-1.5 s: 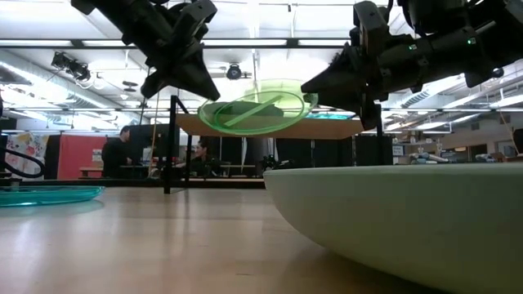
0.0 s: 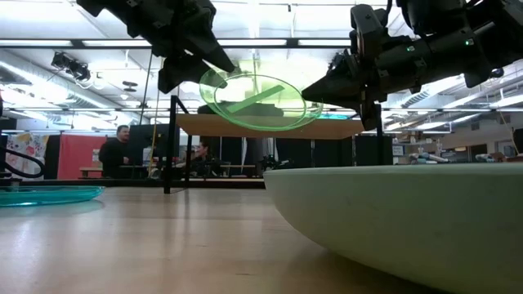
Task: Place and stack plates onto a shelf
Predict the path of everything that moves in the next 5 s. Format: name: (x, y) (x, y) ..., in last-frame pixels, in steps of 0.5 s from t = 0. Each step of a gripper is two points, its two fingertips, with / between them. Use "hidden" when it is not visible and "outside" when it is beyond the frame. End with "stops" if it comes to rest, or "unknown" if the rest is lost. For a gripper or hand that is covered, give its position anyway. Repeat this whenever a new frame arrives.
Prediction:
translucent green plate: (261, 95) (268, 69) (276, 43) (291, 57) (308, 80) (313, 94) (314, 106) (317, 111) (327, 108) (322, 111) (322, 117)
robot's left gripper: (225, 85)/(232, 70) (215, 50)/(219, 31) (181, 49)/(182, 32) stops
robot's right gripper: (305, 96)/(305, 96) (304, 90)/(304, 90) (309, 54)/(309, 54) (330, 59)/(330, 59) (339, 72)/(339, 72) (338, 102)/(338, 102) (337, 103)/(339, 105) (337, 103)/(339, 105) (335, 100)/(341, 108) (329, 91)/(337, 102) (333, 97)/(343, 105)

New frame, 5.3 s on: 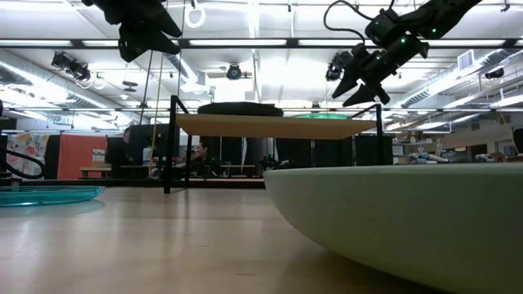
robot's left gripper: (179, 53)/(180, 37) (139, 90)/(139, 80) (117, 97)/(120, 86) (30, 90)/(16, 70) outside outside outside outside outside outside outside
robot's right gripper: (333, 97)/(343, 106) (336, 104)/(345, 112) (331, 85)/(338, 96) (329, 67)/(333, 81) (332, 40)/(330, 60) (339, 26)/(333, 48) (344, 17)/(336, 42) stops

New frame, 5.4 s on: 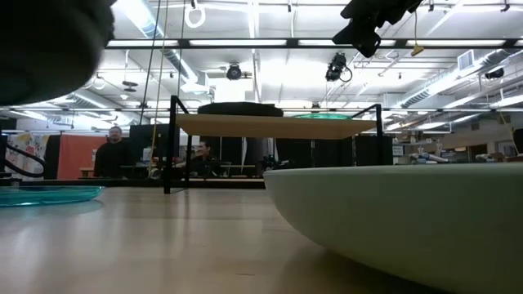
black plate: (29, 44) (152, 32) (253, 34) (250, 63) (239, 76) (235, 84) (236, 93) (237, 99) (238, 102) stops
robot's left gripper: (3, 102)/(1, 100) (153, 82)/(154, 80) (220, 77)/(221, 75) (216, 89)/(217, 87) (205, 97)/(206, 96) (199, 104)/(200, 103) (198, 105)/(200, 102) (200, 101)/(204, 97) (197, 104)/(207, 94) stops
robot's right gripper: (344, 17)/(336, 42) (344, 17)/(336, 42) (344, 17)/(336, 42) (344, 17)/(336, 42) (344, 17)/(336, 42) (344, 17)/(336, 42) (344, 17)/(336, 42) (344, 17)/(336, 42) (344, 17)/(336, 42) (345, 18)/(337, 42) (361, 30)/(352, 54)

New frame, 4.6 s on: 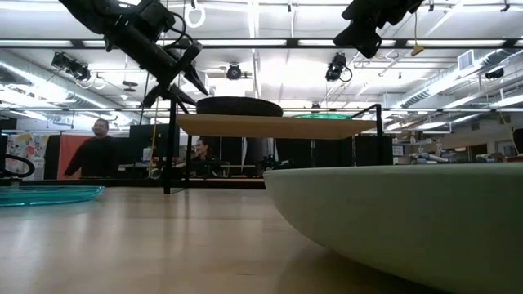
robot's left gripper: (197, 104)/(207, 94) (200, 101)/(209, 93) (219, 82)/(227, 72) (231, 69)/(237, 57) (235, 61)/(240, 47) stops
robot's right gripper: (346, 19)/(337, 43) (366, 37)/(358, 61) (401, 43)/(390, 68) outside/(457, 42) outside outside outside outside outside outside outside

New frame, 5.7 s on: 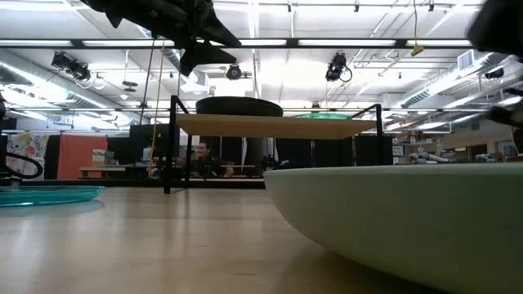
black plate: hidden hidden hidden (295, 16) (270, 42) (246, 68) (240, 81) (239, 91) (239, 97) (240, 100) (239, 101)
robot's left gripper: (235, 61)/(240, 47) (235, 62)/(240, 46) (234, 64)/(239, 49) (222, 81)/(227, 67) (216, 60)/(214, 42) (207, 46)/(204, 27) stops
robot's right gripper: outside (386, 93)/(386, 94) (338, 71)/(338, 72) (324, 38)/(325, 38) (295, 44)/(296, 45) (273, 71)/(274, 71) (268, 94)/(269, 94) (268, 93)/(269, 94) (267, 93)/(269, 94) (266, 91)/(269, 94) (262, 88)/(270, 94)

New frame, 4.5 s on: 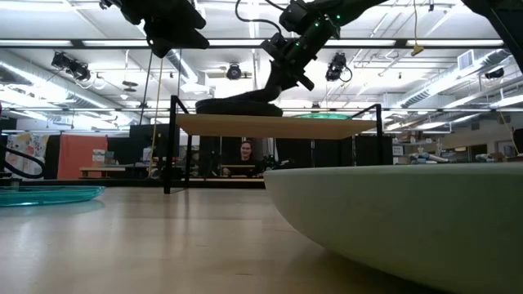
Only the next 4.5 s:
robot's left gripper: (208, 46)/(204, 27) (208, 46)/(204, 27) (208, 46)/(204, 27) (208, 46)/(204, 27) (207, 46)/(204, 27) (207, 46)/(204, 27) (207, 45)/(203, 26) (171, 29)/(167, 6) (137, 50)/(134, 32) (81, 93)/(81, 86)
robot's right gripper: (266, 91)/(269, 94) (262, 88)/(270, 94) (262, 88)/(270, 94) (267, 93)/(275, 99) (280, 80)/(287, 86) (308, 24)/(311, 34) (348, 7)/(347, 23) (372, 19)/(363, 40) (380, 40)/(368, 61) (390, 72)/(378, 90)

